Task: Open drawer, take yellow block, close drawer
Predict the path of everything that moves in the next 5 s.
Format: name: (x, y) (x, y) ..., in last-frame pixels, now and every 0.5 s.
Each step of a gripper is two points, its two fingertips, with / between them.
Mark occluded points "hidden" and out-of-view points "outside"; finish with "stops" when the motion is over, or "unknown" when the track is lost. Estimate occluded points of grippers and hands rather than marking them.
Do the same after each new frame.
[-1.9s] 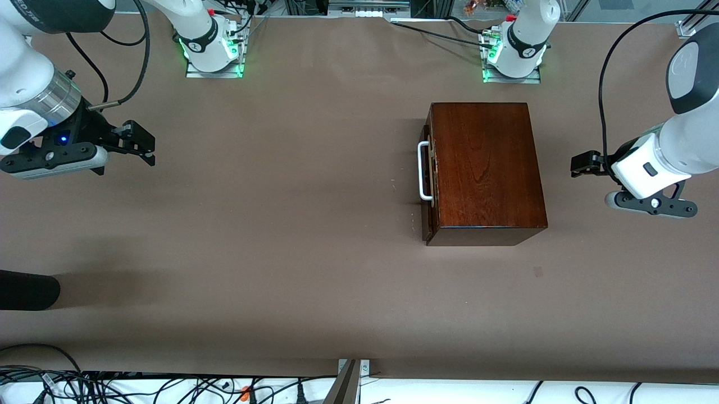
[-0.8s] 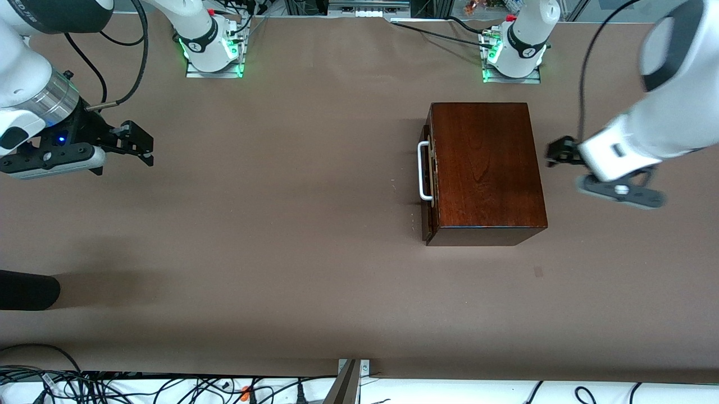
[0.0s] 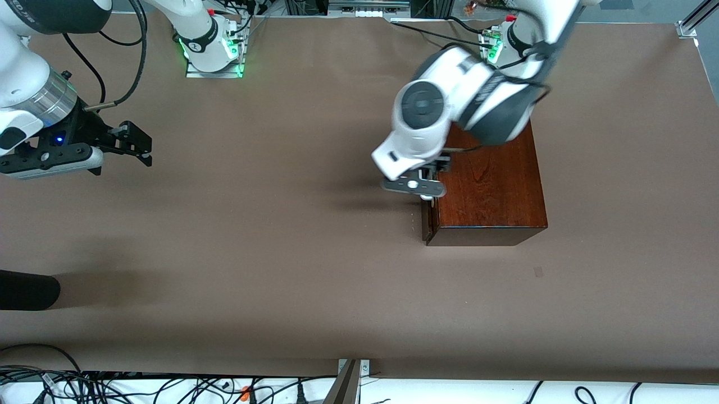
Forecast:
yellow block: hidden hidden hidden hidden hidden (425, 162) (425, 162) (424, 162) (418, 162) (411, 162) (407, 162)
wooden drawer with white handle: (479, 171) (479, 171) (478, 171) (474, 171) (463, 171) (456, 171) (455, 171) (454, 171) (448, 171) (440, 171) (436, 171)
robot's left gripper: (397, 164)/(433, 169) (391, 174)/(422, 175) (392, 176)/(423, 175) (387, 176)/(417, 175) (372, 175)/(403, 175) (366, 174)/(396, 175) (367, 170)/(396, 171) (367, 169)/(396, 171) (358, 169)/(388, 170) (348, 167)/(378, 169) (353, 155)/(383, 156)

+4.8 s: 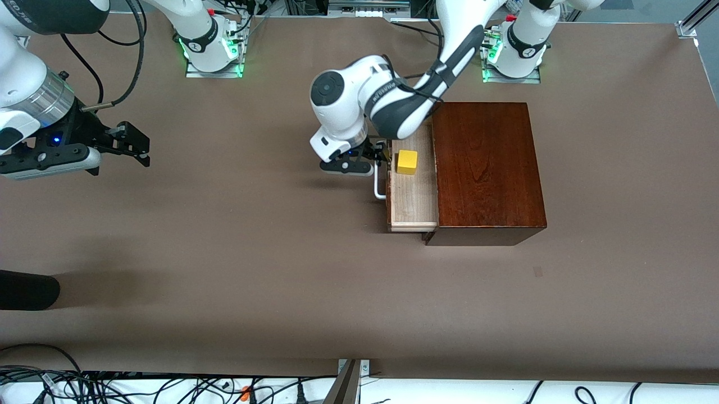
robot's left gripper: (348, 160)/(378, 162) (364, 152)/(397, 153) (454, 164)/(498, 164) (548, 173)/(595, 178) (573, 151)/(618, 153) (571, 147)/(616, 149) stops
robot's right gripper: (99, 171)/(146, 163) (99, 171)/(146, 163) (105, 174)/(151, 167) (156, 167)/(198, 155) (285, 144)/(314, 118) (366, 157)/(381, 126) (395, 176)/(404, 147) (398, 177)/(405, 148) (401, 174)/(407, 146) (403, 179)/(407, 153) (403, 178)/(406, 162)

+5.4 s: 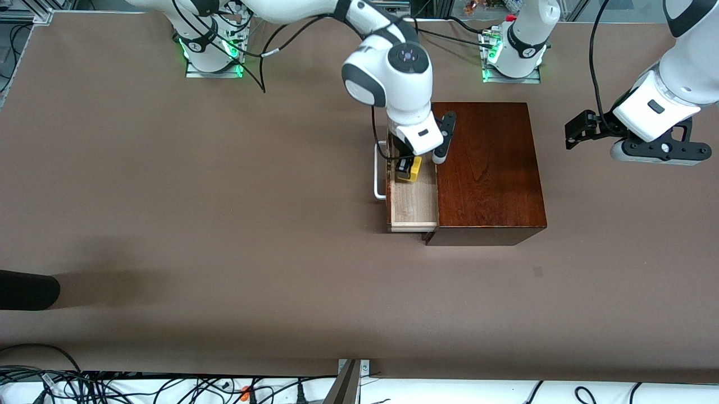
yellow block: (409, 168) (360, 184) (311, 198) (262, 212) (212, 225) (203, 225) (204, 222) stops
wooden drawer with white handle: (436, 171) (436, 171) (436, 171) (436, 171) (436, 171) (439, 171) (443, 171) (447, 171) (457, 171) (468, 171) (476, 171)
robot's left gripper: (568, 145)/(613, 148) (564, 143)/(609, 147) (492, 108)/(532, 124) (423, 113)/(441, 146) (372, 136)/(371, 170) (368, 146)/(361, 176) (378, 155)/(370, 183) (387, 156)/(380, 186) (412, 154)/(406, 185) (425, 157)/(421, 189) (424, 144)/(426, 179)
robot's right gripper: (406, 176)/(411, 160) (362, 179)/(375, 161) (244, 220)/(265, 204) (199, 225)/(220, 216) (191, 229)/(210, 224) (195, 221)/(212, 218) (182, 226)/(212, 222) (151, 202)/(188, 196) (123, 172)/(164, 165) (103, 174)/(147, 169) (91, 168)/(138, 162)

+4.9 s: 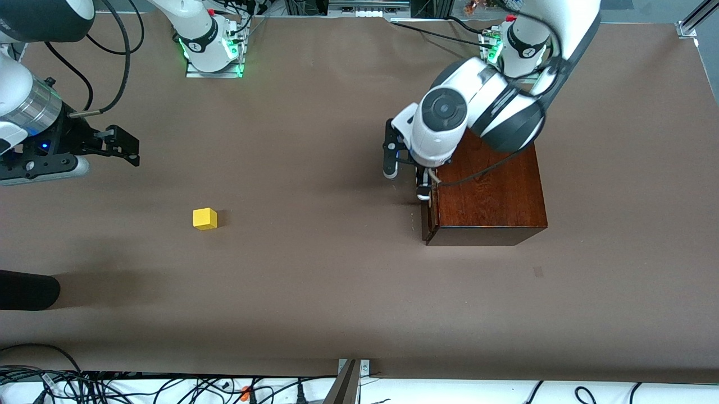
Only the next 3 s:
robot's left gripper: (422, 153)/(421, 186) (464, 141)/(483, 176) (546, 156)/(585, 182) (583, 149)/(630, 156) (579, 148)/(624, 153) stops
robot's right gripper: (89, 168)/(136, 162) (94, 170)/(140, 164) (98, 170)/(144, 164) (103, 172)/(150, 165) stops

